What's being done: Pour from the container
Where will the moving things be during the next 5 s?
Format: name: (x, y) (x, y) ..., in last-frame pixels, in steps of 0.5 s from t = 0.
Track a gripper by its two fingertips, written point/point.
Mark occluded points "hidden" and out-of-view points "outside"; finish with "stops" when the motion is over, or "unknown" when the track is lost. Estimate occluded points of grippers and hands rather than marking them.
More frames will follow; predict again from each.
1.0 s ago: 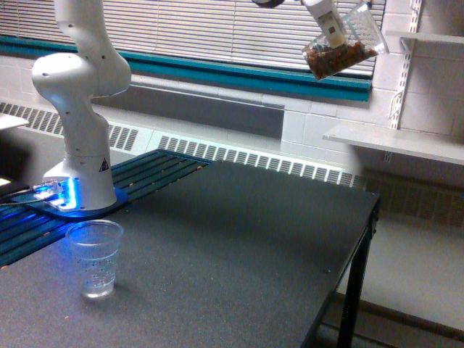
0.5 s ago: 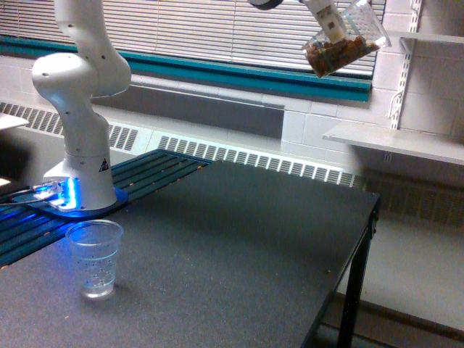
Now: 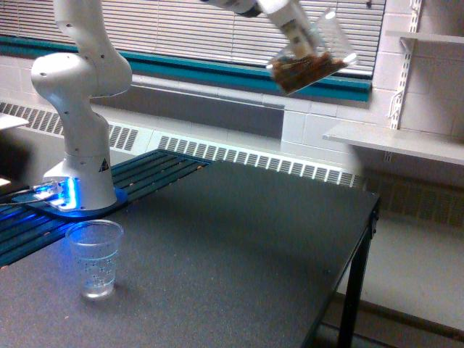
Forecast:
clear container of almonds: (312, 54) (236, 73) (171, 90) (123, 116) (88, 136) (64, 133) (59, 139) (53, 153) (56, 165) (50, 170) (45, 171)
gripper: (306, 70)/(307, 71) (232, 89)/(234, 90) (163, 104)/(166, 105) (117, 129)/(121, 130) (82, 149)/(85, 150) (55, 140)/(59, 141) (52, 147)/(56, 148) (45, 159)/(48, 160) (48, 171)/(51, 171) (43, 175)/(46, 176) (38, 176)/(40, 176)

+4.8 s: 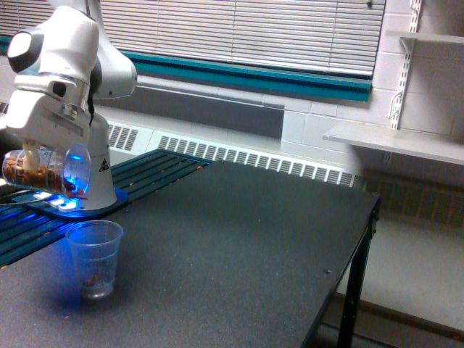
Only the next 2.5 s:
clear container of almonds: (46, 171) (43, 171) (40, 171) (38, 169) stops
gripper: (40, 176)/(43, 176) (35, 176)/(38, 176) (35, 176)/(37, 177) (31, 174)/(33, 175) stops

